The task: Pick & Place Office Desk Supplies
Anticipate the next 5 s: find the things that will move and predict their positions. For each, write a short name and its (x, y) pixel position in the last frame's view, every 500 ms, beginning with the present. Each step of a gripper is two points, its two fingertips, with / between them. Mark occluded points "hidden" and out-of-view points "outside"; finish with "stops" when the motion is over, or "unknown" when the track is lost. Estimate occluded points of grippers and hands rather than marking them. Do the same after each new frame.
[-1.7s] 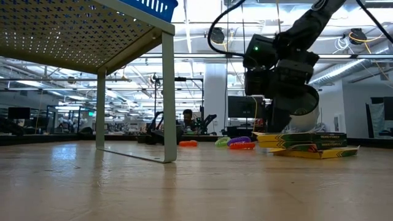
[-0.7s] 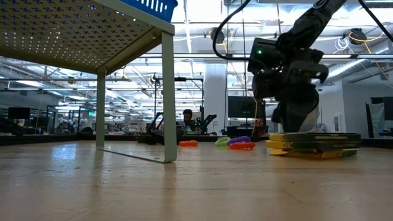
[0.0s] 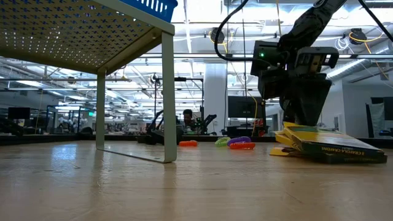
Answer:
yellow and green crayon box: (329, 142) (332, 143) (334, 143) (333, 141) (265, 99) (253, 131) (254, 144) (247, 137) (232, 114) (216, 91) (209, 66)
yellow and green crayon box: (332, 155) (335, 156) (336, 157) (336, 157) (333, 158) (336, 159) (337, 160) stops
robot's right gripper: (310, 125)/(308, 132) (303, 126)/(299, 133) (298, 133)/(297, 135) (296, 130)/(296, 130) (257, 52)/(257, 52) (240, 7)/(240, 7) (238, 55)/(235, 65) (232, 125)/(236, 140) (237, 140)/(237, 143) (218, 84)/(218, 85) (214, 20)/(214, 20)

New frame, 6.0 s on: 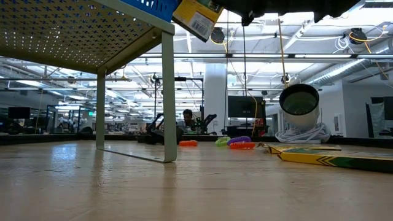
robot's left gripper: (202, 8)/outside outside outside outside outside outside outside outside outside outside outside
robot's right gripper: outside (214, 1)/(214, 1) outside (226, 0)/(225, 3) (226, 0)/(225, 3) (226, 0)/(225, 3) (226, 1)/(225, 4) (226, 1)/(225, 4) outside/(225, 3) outside outside

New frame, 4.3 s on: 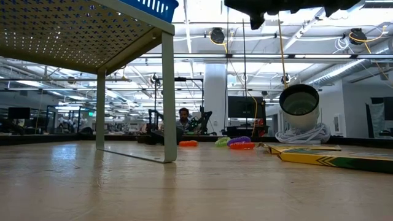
yellow and green crayon box: (340, 160) (340, 160) (340, 160) (340, 160) (339, 160) (339, 160) (338, 160) (335, 159) (334, 159) (327, 158) (305, 149)
robot's left gripper: outside outside outside (114, 1)/outside (111, 23)/(106, 9) (119, 41)/(115, 27) (117, 21)/(111, 7) (115, 25)/(110, 11) stops
robot's right gripper: outside outside outside/(263, 7) (290, 31)/(283, 41) (291, 92)/(282, 102) (313, 139)/(304, 148) (316, 132)/(309, 143) (331, 142)/(328, 153) (304, 147)/(304, 157) (293, 151)/(291, 159) (291, 152)/(291, 153)

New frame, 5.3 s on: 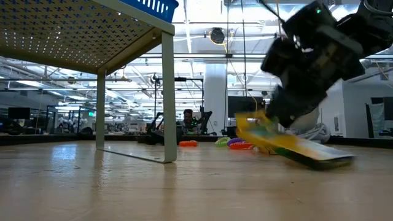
yellow and green crayon box: (291, 143) (260, 88) (229, 34) (199, 1) (200, 1) (201, 1) (197, 1) (192, 1) (188, 1) (184, 1) (180, 1)
robot's left gripper: (115, 26)/(110, 11) (119, 17)/(114, 0) (138, 13)/outside outside outside outside outside outside outside outside outside
robot's right gripper: (263, 115)/(263, 115) (241, 30)/(241, 30) outside outside outside outside outside outside outside outside outside

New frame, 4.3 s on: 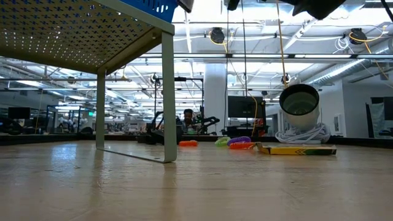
blue plastic basket: (96, 12) (97, 12) (97, 12) (98, 13) (100, 14) (101, 14) (101, 14) (101, 15) (103, 16) (105, 17) (106, 17)

